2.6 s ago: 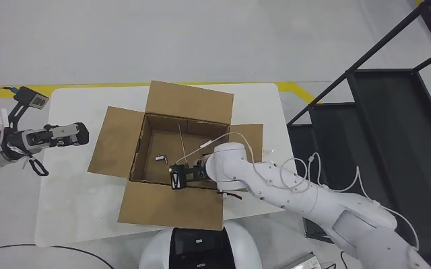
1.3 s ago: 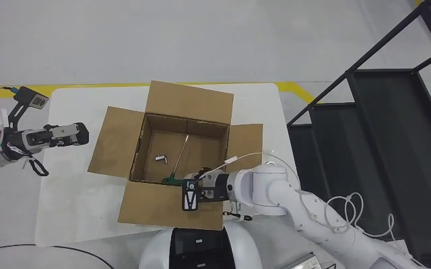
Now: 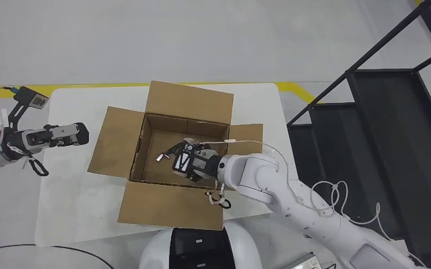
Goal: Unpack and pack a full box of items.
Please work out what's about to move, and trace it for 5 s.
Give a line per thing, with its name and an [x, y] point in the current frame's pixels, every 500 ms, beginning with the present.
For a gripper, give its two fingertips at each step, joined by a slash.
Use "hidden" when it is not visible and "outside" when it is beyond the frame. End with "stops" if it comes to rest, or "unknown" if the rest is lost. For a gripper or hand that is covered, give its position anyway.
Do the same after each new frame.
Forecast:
robot's right gripper: [174, 176]/[189, 139] [181, 178]/[185, 135] [184, 166]/[184, 124] [184, 167]/[184, 125] [188, 162]/[170, 127] [184, 162]/[168, 130] [182, 156]/[174, 139] [180, 161]/[170, 135] [180, 162]/[167, 130] [183, 167]/[172, 135] [187, 163]/[175, 137]

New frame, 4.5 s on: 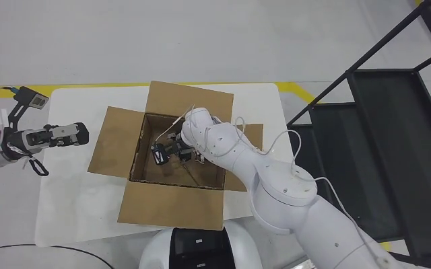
open cardboard box: [180, 152] [180, 152] [180, 152] [180, 152] [180, 152] [180, 152] [185, 153] [193, 155] stops
green T-handle hex wrench: [182, 163] [182, 163] [182, 163] [182, 163] [182, 163] [182, 163] [186, 163] [191, 165] stops
small metal elbow fitting: [162, 157] [162, 157] hidden [162, 157] [162, 157] hidden hidden hidden [173, 161] stops
robot's left gripper: [92, 132]/[75, 129] [92, 132]/[75, 129] [92, 132]/[75, 129] [92, 132]/[75, 129] [83, 126]/[66, 118] [93, 130]/[93, 115] [109, 134]/[113, 118] [116, 138]/[119, 124] [88, 130]/[77, 113] [85, 131]/[75, 114] [84, 130]/[75, 114]
robot's right gripper: [183, 167]/[172, 135] [187, 163]/[175, 137] [184, 160]/[175, 139] [180, 159]/[172, 141] [174, 171]/[158, 139] [170, 175]/[150, 142] [177, 175]/[158, 140] [188, 171]/[174, 136] [189, 157]/[182, 136] [190, 158]/[183, 136] [190, 159]/[184, 140]

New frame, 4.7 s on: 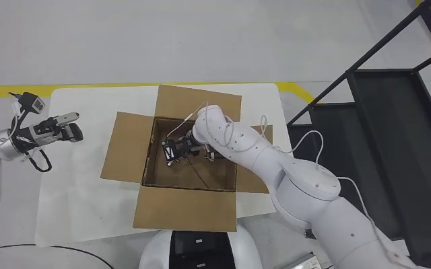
green T-handle hex wrench: [191, 165] [191, 165] [190, 165] [187, 167] [189, 169] [189, 169] [189, 168] [189, 166] [189, 164] [185, 155] [184, 154]
robot's left gripper: [85, 130]/[75, 114] [84, 130]/[76, 114] [86, 131]/[77, 115] [87, 131]/[78, 116] [92, 133]/[83, 119] [90, 132]/[81, 118] [89, 132]/[80, 118] [89, 133]/[80, 119] [90, 133]/[80, 120] [93, 133]/[84, 120] [97, 133]/[88, 120]
robot's right gripper: [188, 157]/[183, 140] [190, 158]/[184, 141] [190, 157]/[186, 145] [186, 152]/[185, 151] [190, 156]/[186, 148] [193, 167]/[181, 138] [190, 159]/[185, 147] [186, 154]/[185, 152] [189, 147]/[188, 145] [183, 137]/[182, 135] [180, 134]/[179, 132]

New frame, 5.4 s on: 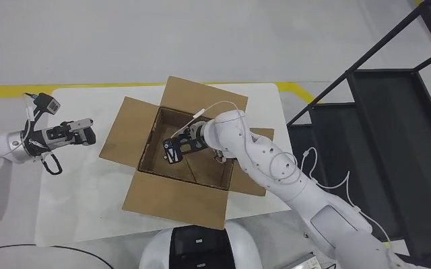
open cardboard box: [191, 149] [191, 149] [191, 149] [191, 149] [191, 149] [191, 149] [187, 148] [171, 145] [164, 149] stops
green T-handle hex wrench: [186, 159] [186, 159] [195, 148] [193, 149] [196, 158] [198, 165] [198, 168] [196, 172] [195, 173] [196, 168] [195, 163]
small metal elbow fitting: [170, 155] [170, 155] [170, 155] [170, 155] [170, 155] [170, 155] [166, 156] [152, 155] [146, 160] stops
robot's left gripper: [98, 134]/[90, 121] [101, 133]/[91, 121] [101, 133]/[91, 121] [97, 128]/[91, 114] [105, 131]/[110, 116] [117, 129]/[122, 120] [119, 123]/[119, 123] [92, 125]/[92, 125] [82, 139]/[78, 135] [58, 130]/[32, 121] [55, 127]/[27, 121]
robot's right gripper: [185, 137]/[185, 134] [185, 137]/[184, 134] [195, 123]/[194, 120] [197, 127]/[196, 124] [202, 134]/[202, 130] [204, 139]/[204, 135] [205, 142]/[205, 138] [199, 146]/[199, 142] [199, 149]/[199, 145] [201, 142]/[202, 138] [201, 137]/[202, 133]

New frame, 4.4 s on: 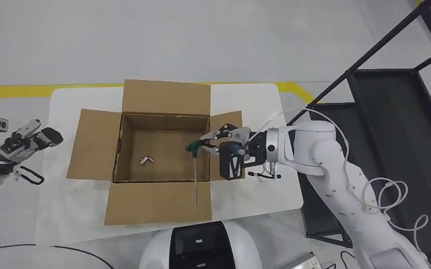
green T-handle hex wrench: [196, 169] [195, 164] [194, 160] [199, 157] [222, 146] [248, 162] [274, 177] [273, 176] [272, 174] [271, 168] [272, 170]
robot's right gripper: [201, 144]/[201, 140] [201, 137]/[202, 133] [201, 137]/[202, 133] [201, 137]/[202, 133] [247, 120]/[248, 117] [287, 158]/[289, 156] [289, 170]/[290, 168] [289, 172]/[290, 170] [287, 169]/[289, 168] stops

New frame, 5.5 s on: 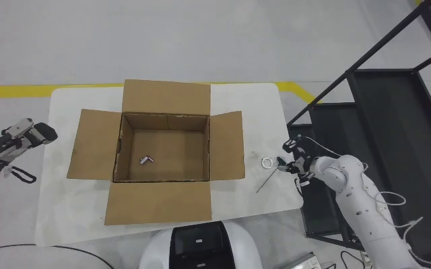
robot's right gripper: [277, 169]/[299, 152] [271, 141]/[294, 108] [206, 153]/[217, 108] [183, 162]/[188, 122] [180, 161]/[183, 122] [180, 161]/[183, 122] [176, 162]/[169, 122] [151, 174]/[138, 137] [147, 176]/[134, 139] [148, 177]/[138, 140] [152, 178]/[149, 143]

